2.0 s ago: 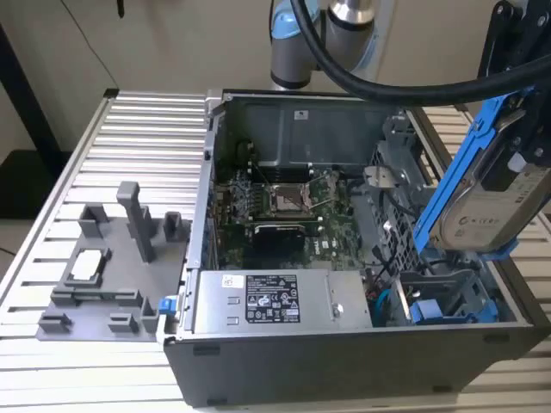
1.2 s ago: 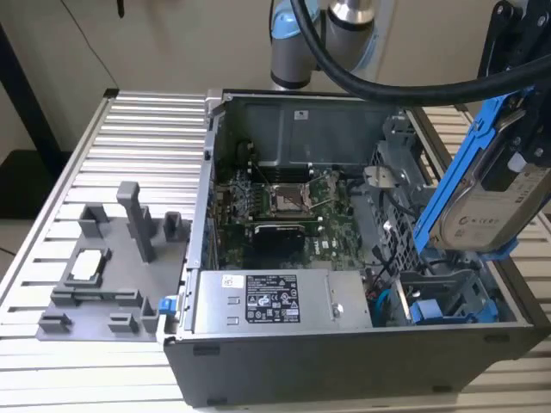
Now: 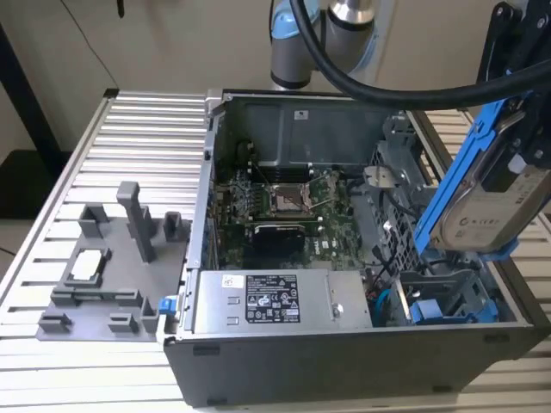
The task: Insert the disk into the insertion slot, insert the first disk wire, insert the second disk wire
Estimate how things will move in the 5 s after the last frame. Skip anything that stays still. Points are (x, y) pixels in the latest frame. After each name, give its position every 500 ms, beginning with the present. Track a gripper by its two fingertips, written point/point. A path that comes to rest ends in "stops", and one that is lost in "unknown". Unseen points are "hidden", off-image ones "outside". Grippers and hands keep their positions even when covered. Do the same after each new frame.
hard disk in blue caddy: (495, 180) (495, 184) (493, 188) (491, 194) (489, 200) (486, 206) (485, 209) (483, 212) (480, 218) (477, 224) (475, 229)
gripper: (458, 175)/(467, 191) (455, 179)/(464, 194) (453, 183)/(462, 199) (451, 189)/(460, 205) (449, 195)/(457, 211) (445, 200)/(453, 216) (445, 200)/(453, 216) (443, 203)/(451, 219) (439, 209)/(447, 225) (437, 214)/(444, 230) (435, 216)/(443, 232)

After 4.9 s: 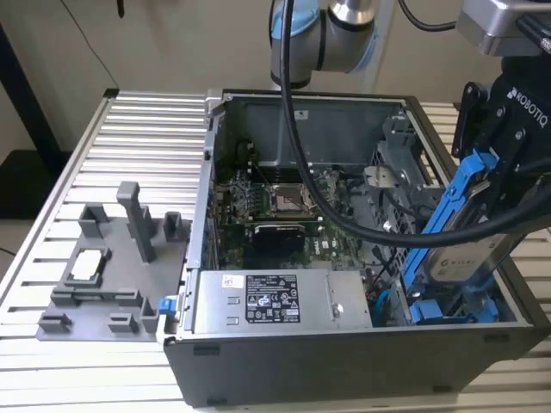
hard disk in blue caddy: (475, 228) (474, 231) (472, 235) (471, 238) (469, 241) (466, 246) (463, 253) (462, 255) (458, 261) (444, 286) (435, 300)
gripper: (436, 216)/(443, 232) (434, 216)/(441, 232) (434, 219)/(441, 234) (432, 223)/(439, 239) (432, 227)/(439, 242) (428, 232)/(435, 247) (425, 237)/(431, 252) (422, 240)/(428, 255) (422, 240)/(428, 255) (421, 237)/(430, 257) (421, 235)/(431, 259)

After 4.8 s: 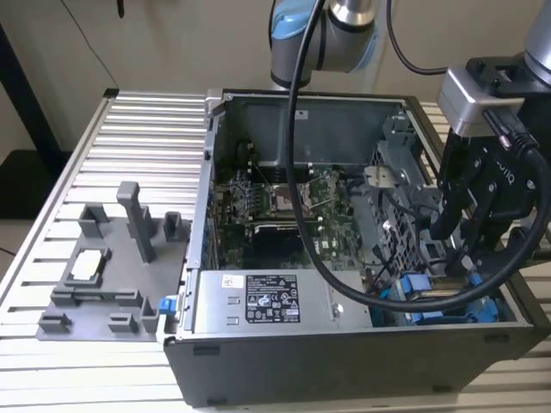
gripper: (421, 235)/(431, 259) (421, 234)/(431, 258) (423, 232)/(433, 257) (424, 230)/(435, 254) (426, 227)/(437, 252) (429, 226)/(440, 251) (437, 222)/(447, 247) (447, 221)/(459, 246) stops

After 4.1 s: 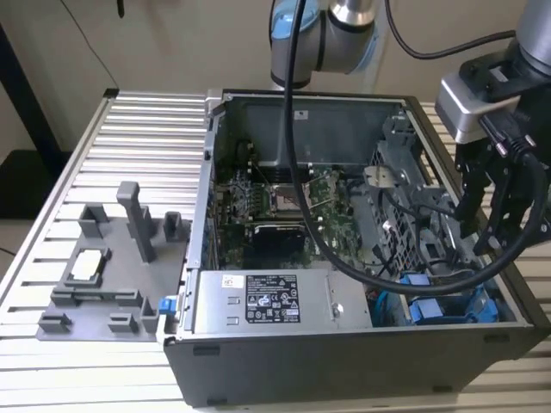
gripper: (449, 220)/(462, 244) (446, 221)/(461, 244) (447, 221)/(461, 244) (449, 221)/(463, 244) (449, 222)/(463, 244) (453, 228)/(459, 238) (454, 230)/(458, 236) (455, 232)/(458, 238) (456, 235)/(459, 241) (457, 239)/(460, 245) (457, 242)/(461, 248)

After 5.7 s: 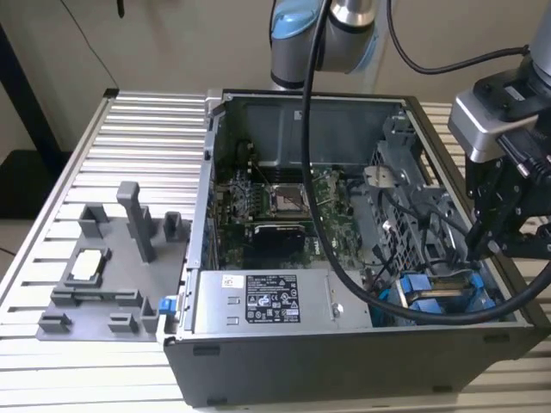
gripper: (457, 242)/(461, 248) (459, 244)/(462, 250) (457, 245)/(460, 251) (451, 244)/(454, 250) (449, 241)/(451, 247) (447, 242)/(449, 248) (449, 243)/(452, 249) stops

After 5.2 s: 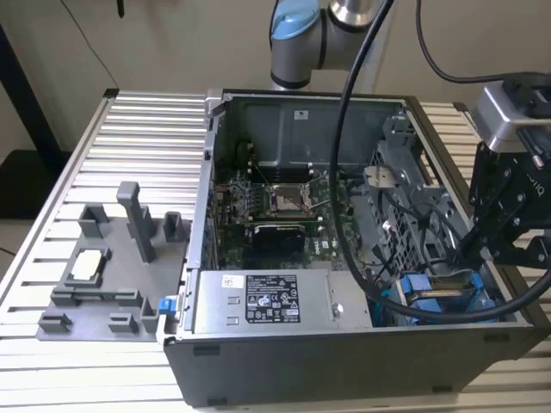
gripper: (450, 248)/(452, 255) (447, 252)/(449, 258) (445, 252)/(447, 258) (448, 253)/(450, 259) (448, 256)/(450, 262) (445, 258)/(447, 264) stops

